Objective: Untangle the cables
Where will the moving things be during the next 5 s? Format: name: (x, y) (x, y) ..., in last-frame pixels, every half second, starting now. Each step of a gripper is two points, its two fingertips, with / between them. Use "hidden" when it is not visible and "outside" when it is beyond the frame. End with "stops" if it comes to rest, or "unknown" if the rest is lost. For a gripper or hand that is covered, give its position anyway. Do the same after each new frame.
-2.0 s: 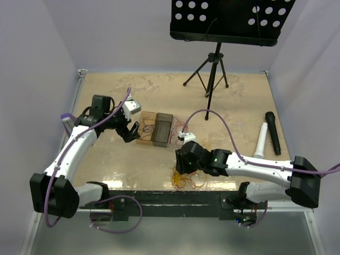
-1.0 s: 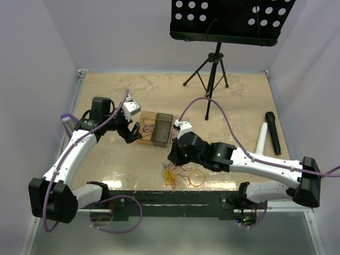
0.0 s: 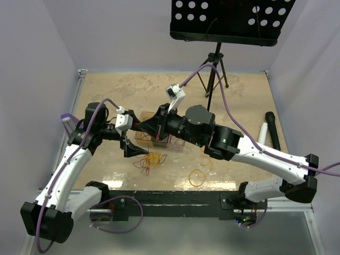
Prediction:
long red cable: (149, 157) (144, 152) (147, 132) (176, 119) (207, 112) (179, 117) (151, 122) (151, 123) (145, 121) (138, 117) (129, 113)
bunched yellow cable: (153, 158) (148, 157) (145, 157) (149, 156) (157, 157) (159, 158) (158, 158) (156, 157) (152, 157) (148, 158) (141, 159)
dark purple cable: (149, 161) (146, 161) (143, 163) (143, 162) (145, 161) (145, 162) (145, 161) (145, 161) (144, 162) (143, 165) (141, 168)
robot's left gripper: (150, 131)/(149, 151) (153, 132)/(152, 148) (153, 139)/(153, 147) (151, 141)/(152, 147) (150, 140)/(151, 146) (152, 130)/(153, 150) (154, 130)/(154, 130) (151, 109)/(151, 109) (142, 92)/(142, 92) (135, 85)/(135, 85) (120, 77)/(120, 77)
robot's right gripper: (138, 125)/(138, 125) (129, 118)/(129, 118) (139, 88)/(139, 88) (189, 58)/(189, 58) (261, 40)/(261, 40) (181, 53)/(181, 53) (146, 66)/(146, 66) (148, 112)/(162, 109) (141, 131)/(155, 125) (135, 146)/(144, 142) (141, 151)/(147, 148)

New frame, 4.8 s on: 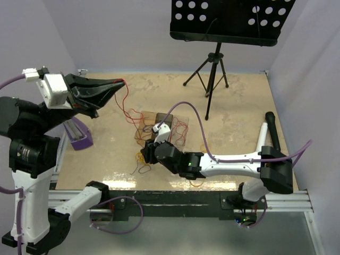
long red cable: (132, 114) (122, 112) (99, 96) (76, 80) (63, 70) (95, 85) (124, 100) (124, 104) (123, 103) (125, 103) (139, 107)
bunched yellow cable: (142, 158) (138, 160) hidden hidden hidden hidden (146, 174) stops
dark purple cable: (142, 166) (138, 170) (137, 172) (136, 173) (136, 174) (139, 173) (142, 172) stops
robot's left gripper: (124, 78)/(124, 78) (120, 74)/(120, 74) (123, 73)/(123, 73) (92, 45)/(92, 45) (39, 12)/(39, 12) (106, 55)/(106, 55) (111, 65)/(111, 65) (113, 66)/(113, 66) (114, 67)/(114, 67) (112, 67)/(112, 67) (117, 78)/(117, 78)
robot's right gripper: (141, 150)/(147, 148) (135, 154)/(145, 150) (127, 160)/(135, 157) (133, 168)/(139, 165) (136, 169)/(147, 166) (130, 144)/(146, 138) (134, 140)/(150, 132) (119, 133)/(136, 123) (115, 130)/(125, 124) (119, 130)/(132, 123) (141, 114)/(141, 114)

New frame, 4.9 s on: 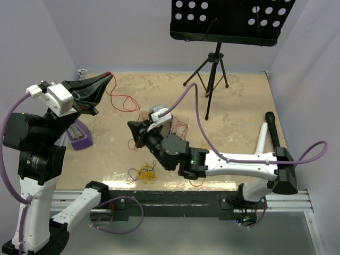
long red cable: (126, 106) (176, 109) (178, 119) (176, 123) (177, 128) (177, 129) (178, 132) (178, 134) (179, 135) stops
robot's left gripper: (111, 71)/(111, 71) (143, 105)/(146, 111) (143, 110)/(149, 125) (137, 108)/(145, 121) (135, 109)/(144, 123) stops
robot's right gripper: (129, 121)/(129, 121) (172, 90)/(172, 90) (168, 95)/(168, 95) (167, 102)/(167, 102) (167, 110)/(167, 110) (170, 110)/(170, 110) (172, 114)/(172, 114) (173, 120)/(173, 120) (172, 126)/(172, 126) (173, 129)/(173, 129) (173, 131)/(175, 132)

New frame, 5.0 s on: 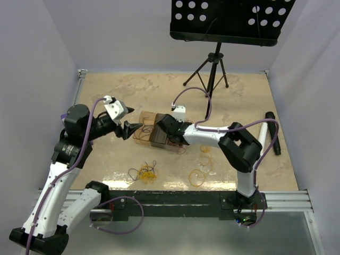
robot's right gripper: (173, 131)/(176, 132) (168, 124)/(178, 125) (171, 118)/(184, 120) (186, 124)/(198, 128) (190, 122)/(193, 123) (192, 120)/(192, 120) (180, 114)/(180, 114) (182, 128)/(182, 128) (175, 132)/(175, 132) (175, 132)/(181, 133) (169, 126)/(178, 127)

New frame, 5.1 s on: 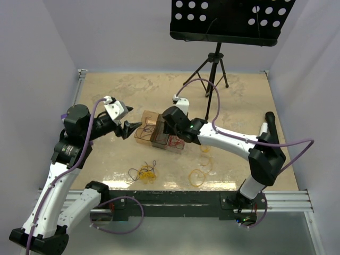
robot's right gripper: (166, 127)/(175, 128) (164, 137)/(171, 136) (166, 141)/(171, 140) (164, 142)/(171, 141) (166, 148)/(174, 148) (160, 146)/(167, 148) (161, 145)/(167, 147) (165, 144)/(166, 145) (172, 134)/(172, 134) (194, 122)/(194, 122) (189, 127)/(189, 127)

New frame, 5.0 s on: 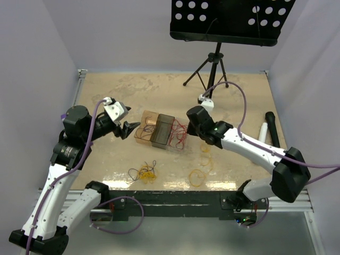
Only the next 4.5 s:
robot's right gripper: (189, 127)/(189, 127) (179, 128)/(179, 128) (176, 137)/(176, 137) (176, 139)/(177, 139) (173, 130)/(180, 129) (165, 132)/(173, 129) (165, 128)/(172, 126) (170, 127)/(170, 127) (176, 125)/(176, 125) (191, 130)/(191, 130)

